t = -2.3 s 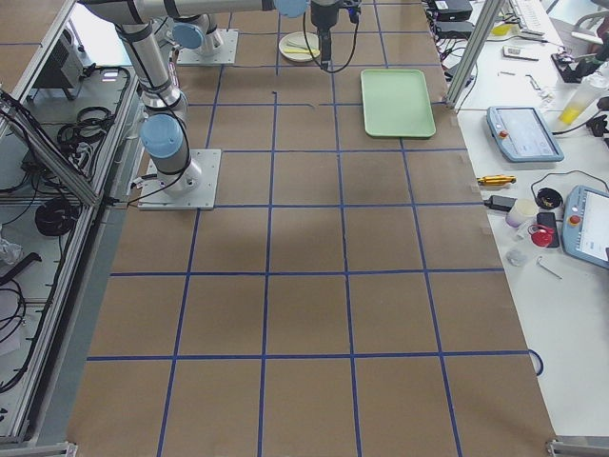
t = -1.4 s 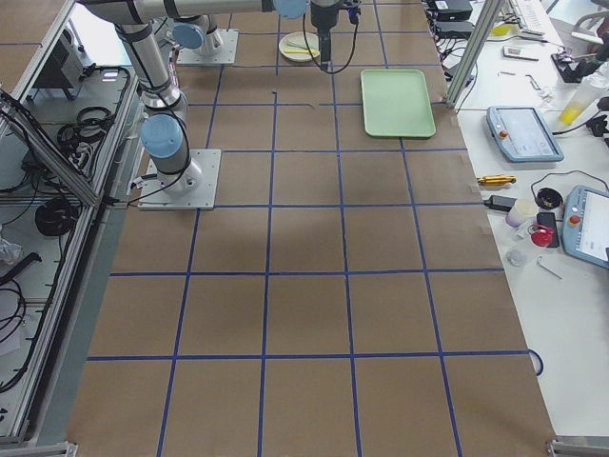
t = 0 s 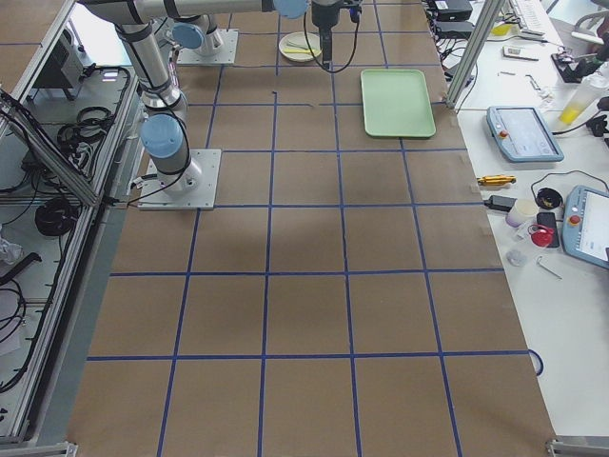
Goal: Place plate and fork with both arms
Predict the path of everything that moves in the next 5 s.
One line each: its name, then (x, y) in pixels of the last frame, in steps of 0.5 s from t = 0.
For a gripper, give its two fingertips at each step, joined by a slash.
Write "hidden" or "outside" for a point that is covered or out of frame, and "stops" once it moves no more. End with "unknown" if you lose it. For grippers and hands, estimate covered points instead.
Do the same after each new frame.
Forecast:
round cream plate: (301, 47) (301, 47) (301, 47) (301, 47) (303, 46) (310, 43) (316, 41) (330, 41) (357, 47) (384, 63) (401, 79)
yellow fork: (299, 50) (299, 50) (299, 50) (299, 50) (302, 50) (308, 47) (315, 45) (330, 46) (357, 53) (384, 69) (401, 85)
pale green spoon: (300, 45) (300, 45) (300, 45) (300, 45) (302, 44) (308, 42) (313, 39) (327, 40) (353, 46) (380, 63) (396, 80)
right gripper: outside outside outside outside (307, 34)/(307, 30) (312, 31)/(312, 27) (317, 28)/(317, 25) (329, 28)/(329, 25) (353, 34)/(353, 31) (378, 49)/(377, 47) (394, 65)/(392, 63)

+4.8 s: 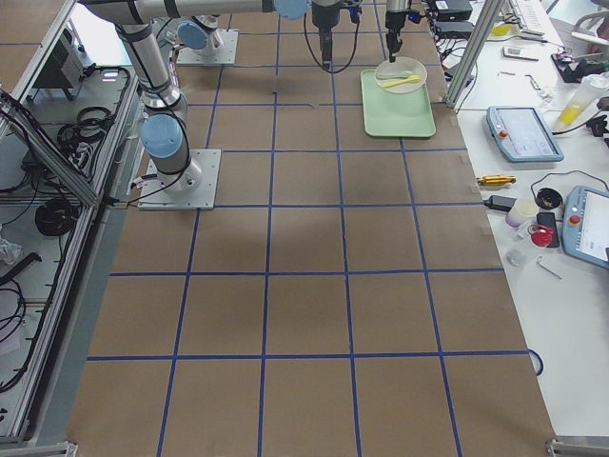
round cream plate: (401, 74) (402, 87) (402, 98) stops
yellow fork: (401, 81) (401, 93) (402, 104) stops
pale green spoon: (396, 75) (396, 87) (397, 97) stops
left gripper: (326, 70)/(326, 67) (327, 70)/(327, 67) (327, 70)/(327, 67) (327, 70)/(327, 67) (327, 70)/(327, 67) (327, 70)/(327, 67) (341, 74)/(341, 71) (360, 80)/(360, 77) (380, 87)/(380, 84) (397, 97)/(397, 93) (400, 103)/(400, 98)
right gripper: (393, 61)/(392, 58) (394, 73)/(393, 70) (395, 82)/(393, 79) (384, 58)/(382, 54) (374, 37)/(372, 33) outside outside outside outside outside outside

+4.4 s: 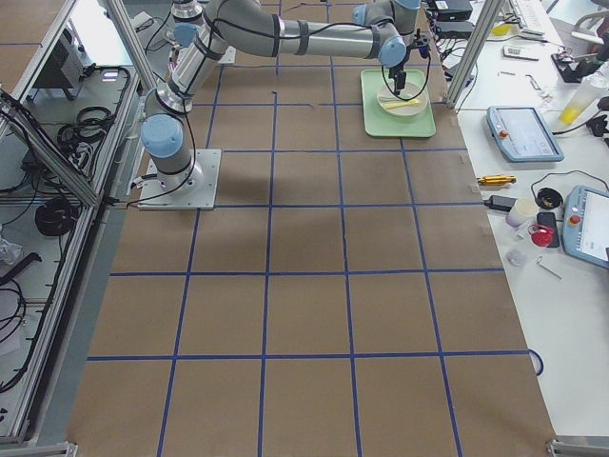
yellow fork: (402, 104) (402, 104) (402, 104) (402, 104) (402, 104) (402, 104) (403, 104) (410, 107) (416, 110) (407, 122) (403, 126)
left gripper: (397, 96)/(397, 92) (399, 102)/(399, 97) (401, 107)/(401, 102) (399, 107)/(399, 102) (396, 108)/(396, 103) (395, 107)/(395, 103) (396, 107)/(396, 104) (401, 110)/(401, 108) (406, 114)/(406, 111) (398, 125)/(398, 122) (379, 117)/(379, 114)

